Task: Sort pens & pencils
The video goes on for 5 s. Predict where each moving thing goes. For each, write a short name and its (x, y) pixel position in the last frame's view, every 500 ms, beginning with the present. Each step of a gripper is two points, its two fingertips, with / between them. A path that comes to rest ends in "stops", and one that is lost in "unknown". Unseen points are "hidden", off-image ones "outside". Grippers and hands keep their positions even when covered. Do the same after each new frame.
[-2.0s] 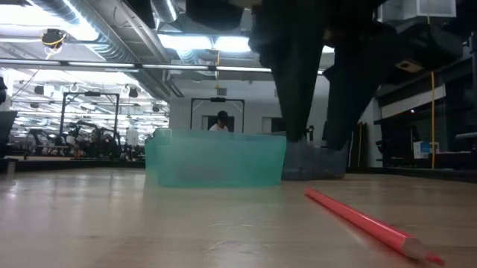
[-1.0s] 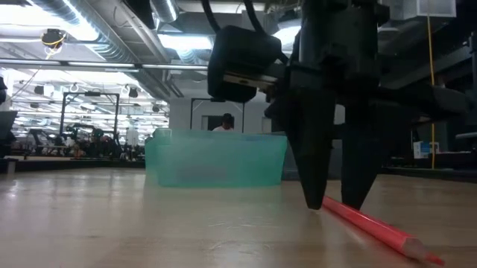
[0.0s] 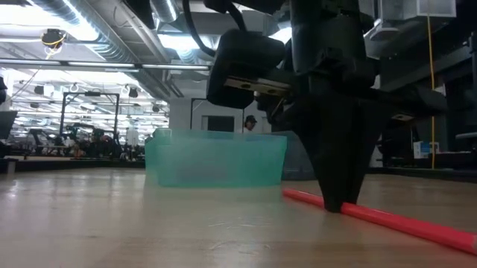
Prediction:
red pencil: (383, 219) (367, 192) (351, 166) (305, 141) (251, 117) (218, 127) (200, 172) (195, 176) stops
robot's left gripper: (152, 28)/(153, 28) (152, 29)/(153, 29) (152, 29)/(153, 29) (152, 29)/(153, 29) (152, 28)/(153, 28) (153, 27)/(154, 27) (153, 27)/(154, 27) (153, 27)/(153, 27) (145, 21)/(146, 21) outside (87, 35)/(87, 33)
robot's right gripper: (334, 237)/(336, 237) (308, 169)/(308, 169) (307, 163)/(307, 163) (290, 105)/(290, 105) (232, 93)/(232, 93) (215, 122)/(215, 122) (195, 149)/(197, 150) (193, 109)/(198, 112) (279, 19)/(280, 20) (383, 15)/(384, 16) (411, 78)/(411, 80)

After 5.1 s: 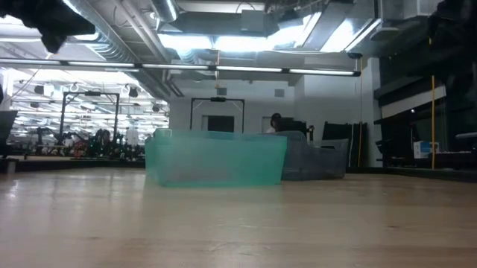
robot's left gripper: (95, 32)/(94, 30) (110, 27)/(108, 24) (113, 41)/(111, 38) (117, 44)/(115, 42) (117, 44)/(115, 42) (117, 44)/(115, 42) (120, 53)/(118, 51) stops
robot's right gripper: (405, 76)/(405, 78) (418, 66)/(415, 69) (438, 76)/(434, 79) (437, 61)/(433, 64) outside/(459, 2) (435, 16)/(430, 19) stops

